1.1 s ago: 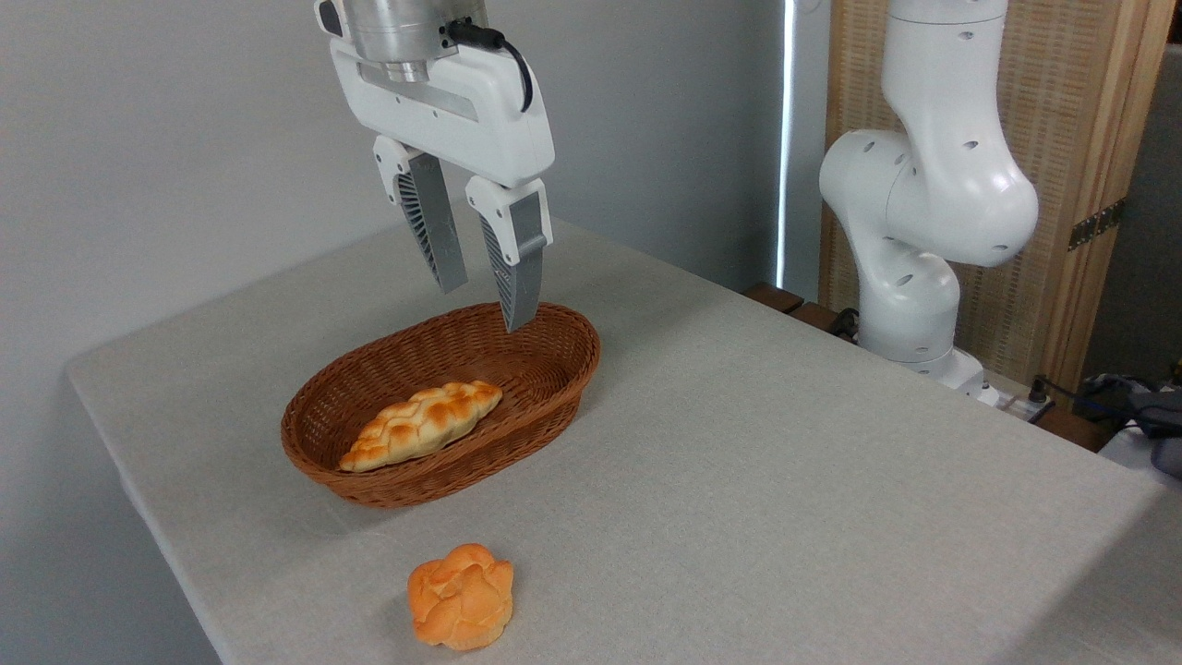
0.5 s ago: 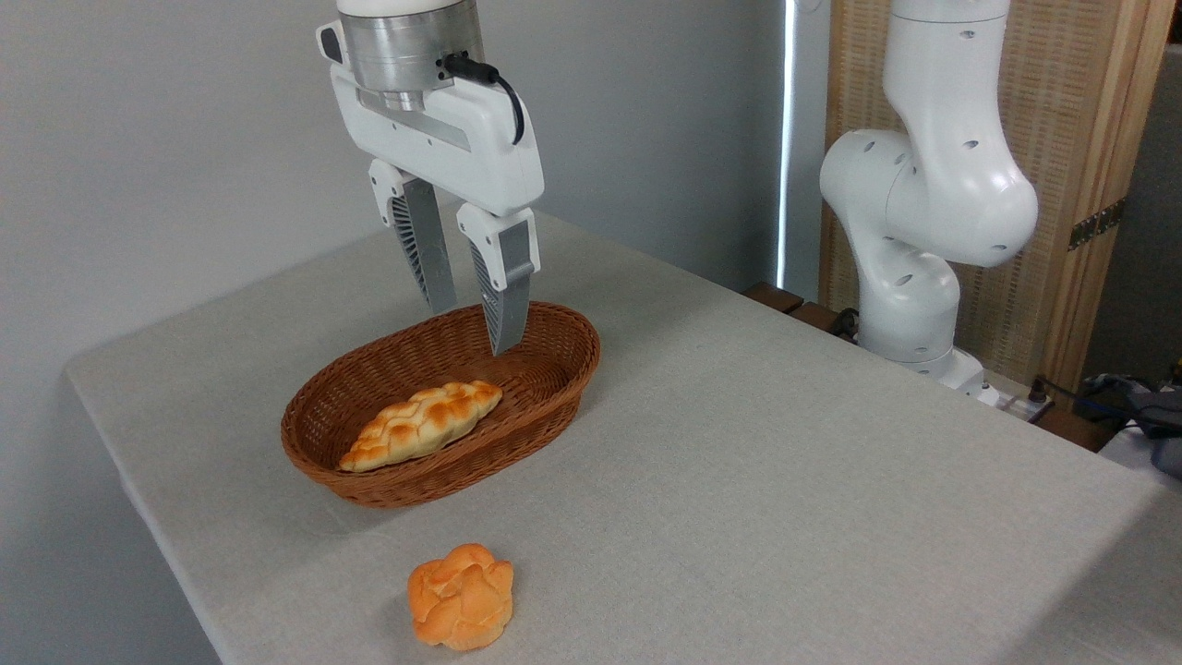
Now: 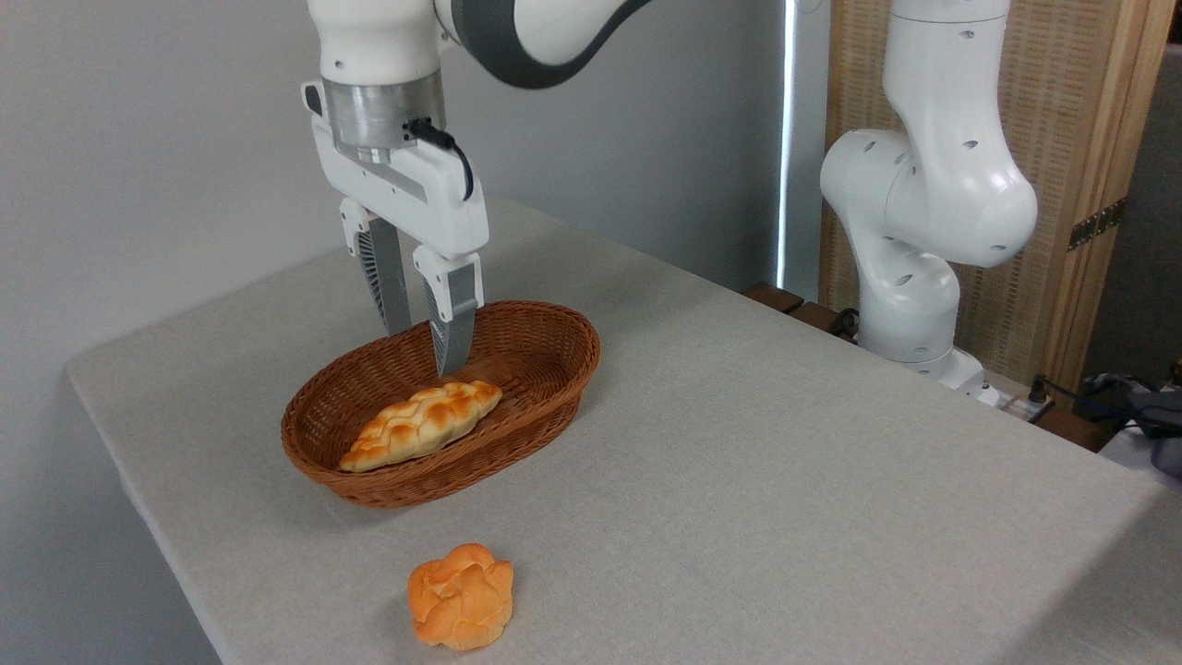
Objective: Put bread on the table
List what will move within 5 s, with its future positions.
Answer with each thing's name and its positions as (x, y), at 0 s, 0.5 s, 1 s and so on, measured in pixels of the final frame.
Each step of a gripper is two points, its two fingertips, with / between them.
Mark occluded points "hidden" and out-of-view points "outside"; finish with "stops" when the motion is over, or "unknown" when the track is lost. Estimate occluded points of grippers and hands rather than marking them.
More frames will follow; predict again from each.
long braided bread: (421, 425) (421, 425) (421, 425) (421, 425) (421, 425) (419, 425) (420, 411) (431, 375) (478, 374) (564, 427) (635, 473)
robot gripper: (399, 332)/(449, 375) (407, 360)/(449, 401) (427, 386)/(464, 426) (426, 397)/(462, 436) (419, 403)/(456, 444) (419, 407)/(449, 441) (424, 395)/(446, 421) (437, 358)/(461, 383) (483, 357)/(512, 381) (569, 408)/(600, 434) (635, 447)/(673, 479)

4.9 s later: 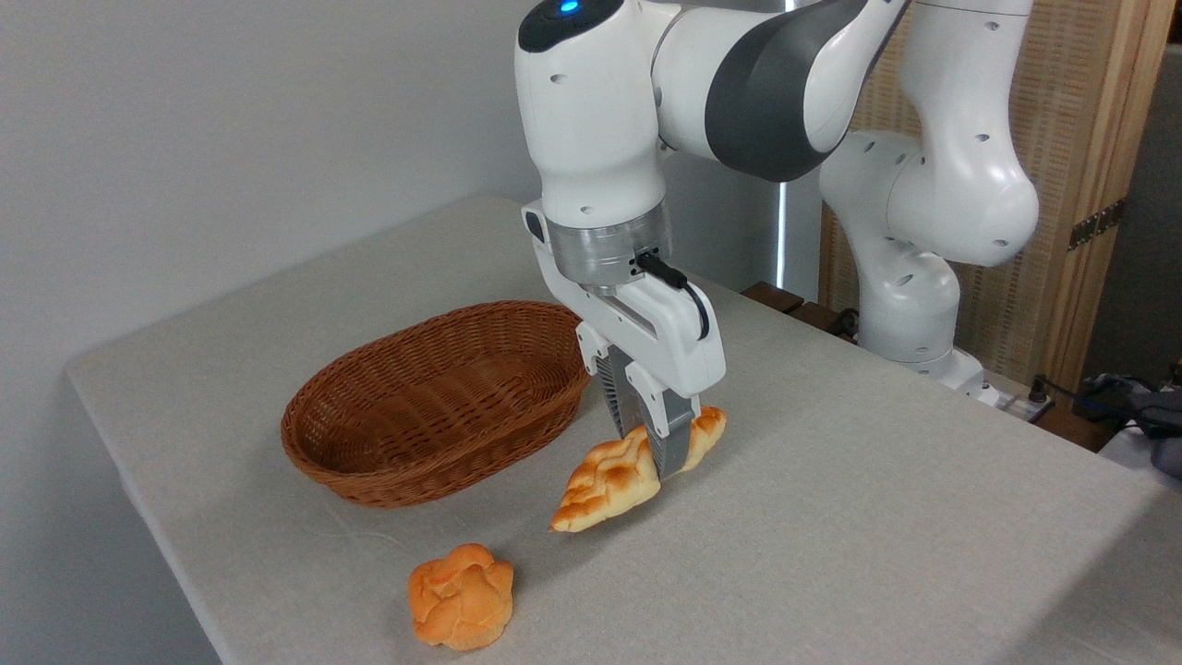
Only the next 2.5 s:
long braided bread: (633, 469) (641, 486) (650, 505) (656, 517) stops
robot gripper: (637, 449)/(670, 477) (628, 441)/(685, 488) (591, 408)/(656, 453) (515, 356)/(584, 399) (437, 317)/(506, 356) (441, 329)/(512, 366)

